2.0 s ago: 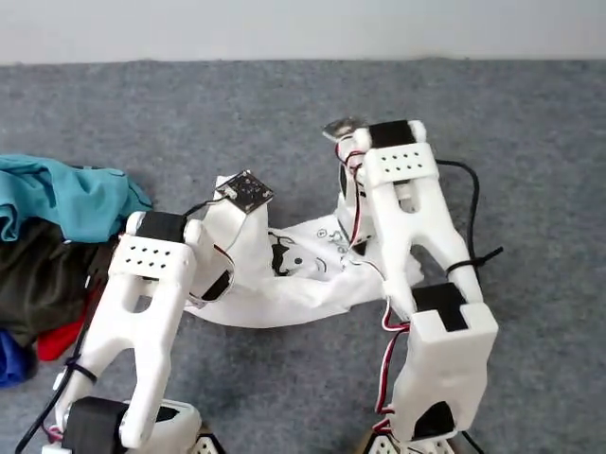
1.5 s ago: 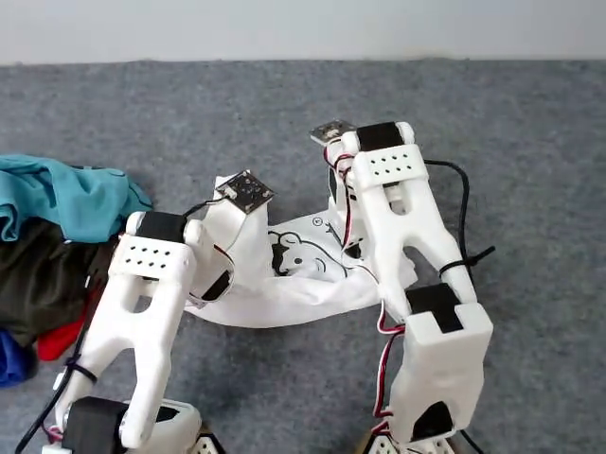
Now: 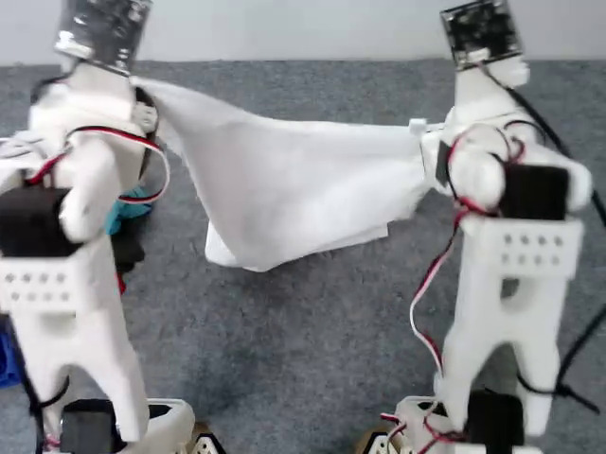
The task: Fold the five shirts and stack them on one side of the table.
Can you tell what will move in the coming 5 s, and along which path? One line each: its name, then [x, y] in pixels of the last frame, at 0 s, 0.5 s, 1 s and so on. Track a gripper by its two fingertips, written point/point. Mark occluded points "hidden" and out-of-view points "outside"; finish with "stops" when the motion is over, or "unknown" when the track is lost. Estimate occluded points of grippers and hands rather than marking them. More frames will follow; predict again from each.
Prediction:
white printed T-shirt: [289, 180] [291, 195] [294, 169] [291, 39] [281, 146] [292, 190] [303, 233] [302, 236] [297, 224] [294, 213] [296, 212]
left gripper: [128, 87]/[135, 91] [138, 57]/[147, 60] [147, 33]/[156, 36] outside [158, 177]/[165, 181] [163, 254]/[170, 258] [154, 301]/[162, 305] [170, 261]/[176, 265] [190, 196]/[196, 199] [206, 143]/[213, 146] [206, 141]/[216, 145]
right gripper: [428, 170]/[436, 169] [435, 123]/[443, 121] [441, 85]/[449, 83] outside [411, 173]/[417, 172] [414, 243]/[421, 242] [432, 324]/[438, 323] [431, 306]/[437, 305] [429, 249]/[436, 248] [428, 203]/[435, 202] [428, 199]/[436, 198]

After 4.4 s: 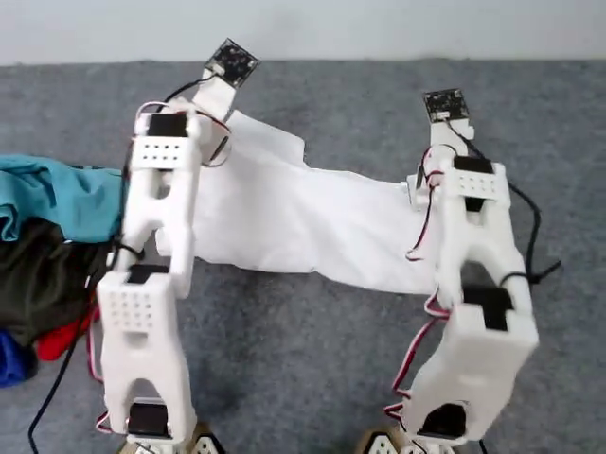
white printed T-shirt: [294, 214] [295, 212] [297, 211] [298, 210] [298, 210] [298, 210] [319, 223] [339, 236] [357, 249] [366, 257] [366, 257]
left gripper: [206, 144]/[212, 147] [206, 141]/[215, 145] [205, 139]/[219, 143] [197, 139]/[215, 143] [159, 148]/[180, 150] [177, 222]/[197, 229] [175, 215]/[195, 221] [174, 208]/[194, 214] [172, 207]/[193, 213] [189, 234]/[212, 244] [217, 251]/[237, 262]
right gripper: [428, 204]/[435, 203] [428, 200]/[436, 199] [429, 196]/[437, 195] [431, 204]/[442, 203] [440, 265]/[459, 264] [417, 287]/[432, 287] [443, 303]/[457, 305] [469, 320]/[483, 323] [493, 335]/[505, 340] [509, 336]/[522, 342] [520, 327]/[533, 334]

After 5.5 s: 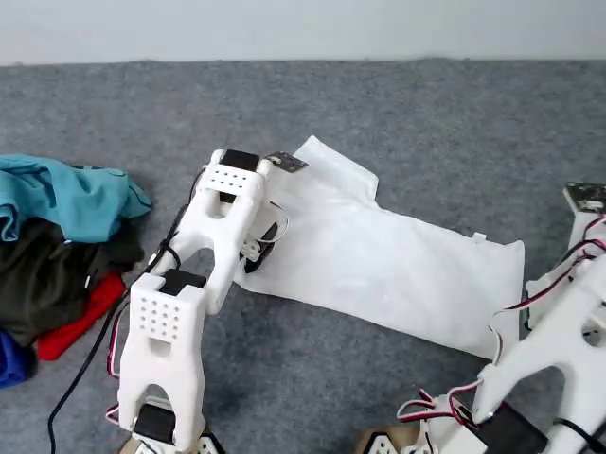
white printed T-shirt: [366, 257] [343, 260] [320, 276] stops
left gripper: [230, 262]/[248, 272] [201, 268]/[218, 275] [180, 312]/[195, 322] [183, 304]/[201, 315] [177, 296]/[196, 310] [177, 267]/[196, 280] [186, 226]/[203, 232] [194, 202]/[210, 205] [200, 206]/[218, 210] [207, 211]/[225, 216] [210, 220]/[229, 225]
right gripper: [526, 327]/[540, 334] [526, 327]/[540, 334] [492, 305]/[508, 311] [492, 305]/[507, 311] [488, 312]/[503, 318] [486, 317]/[501, 323] [486, 317]/[501, 323] [484, 318]/[500, 324] [481, 322]/[497, 327] stops

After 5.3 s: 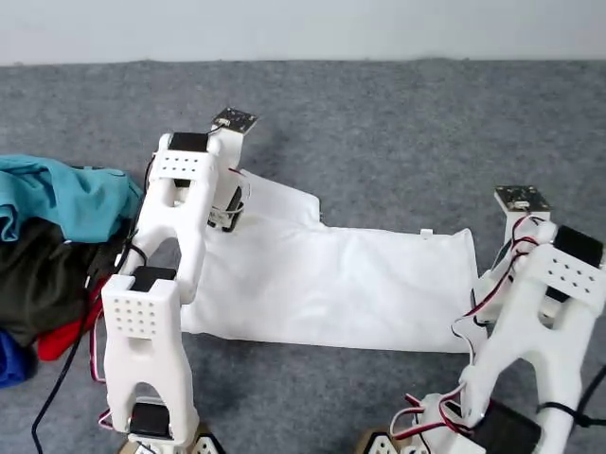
left gripper: [209, 225]/[229, 232] [210, 226]/[232, 236] [222, 239]/[242, 249] [222, 250]/[241, 261] [210, 261]/[229, 273] [187, 259]/[207, 270] [191, 257]/[211, 269] [199, 247]/[219, 259] [203, 236]/[225, 247] [196, 236]/[218, 246] [188, 236]/[209, 245]
right gripper: [478, 324]/[494, 330] [478, 324]/[494, 330] [478, 324]/[494, 330] [478, 324]/[494, 330] [478, 324]/[494, 330] [473, 323]/[489, 328] [442, 312]/[459, 315] [391, 300]/[407, 296] [329, 287]/[343, 277] [286, 282]/[300, 271] [275, 280]/[290, 270]

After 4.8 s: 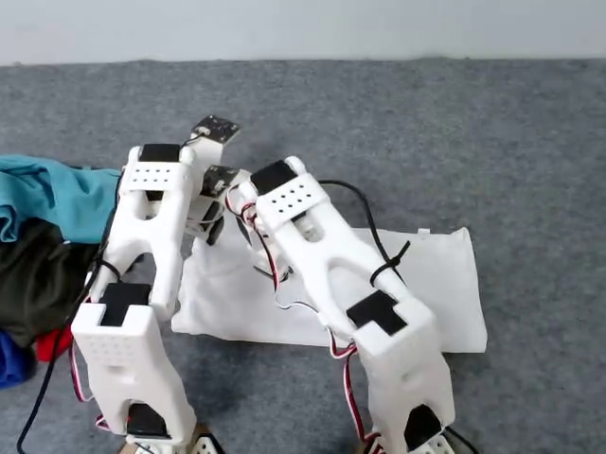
left gripper: [189, 236]/[210, 245] [186, 236]/[207, 246] [184, 240]/[205, 250] [184, 245]/[205, 255] [185, 245]/[206, 255] [188, 244]/[209, 254] [190, 243]/[212, 253] [182, 245]/[204, 254] [174, 246]/[195, 255] [166, 245]/[187, 254] [162, 243]/[183, 252]
right gripper: [276, 282]/[292, 271] [273, 278]/[288, 267] [270, 276]/[285, 266] [269, 277]/[283, 267] [272, 280]/[286, 271] [278, 284]/[291, 275] [284, 288]/[296, 280] [275, 285]/[287, 276] [265, 282]/[278, 273] [267, 272]/[280, 263] [279, 262]/[292, 252]

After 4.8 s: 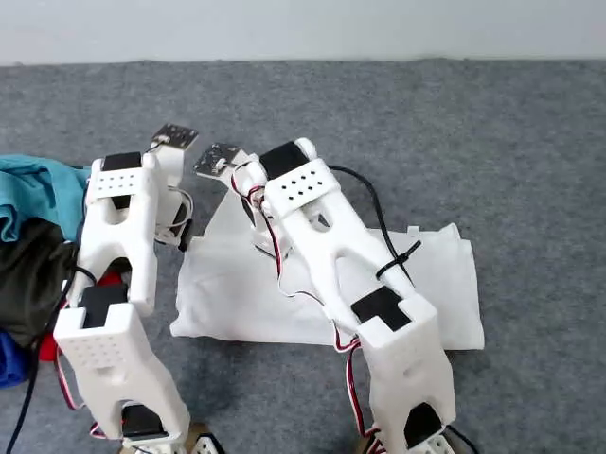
right gripper: [278, 261]/[292, 251] [276, 268]/[290, 258] [263, 284]/[276, 276] [258, 279]/[272, 270] [268, 281]/[281, 271] [276, 288]/[288, 279] [279, 275]/[292, 265] [283, 248]/[297, 238] [291, 210]/[306, 201] [285, 213]/[300, 204] [280, 215]/[294, 206]

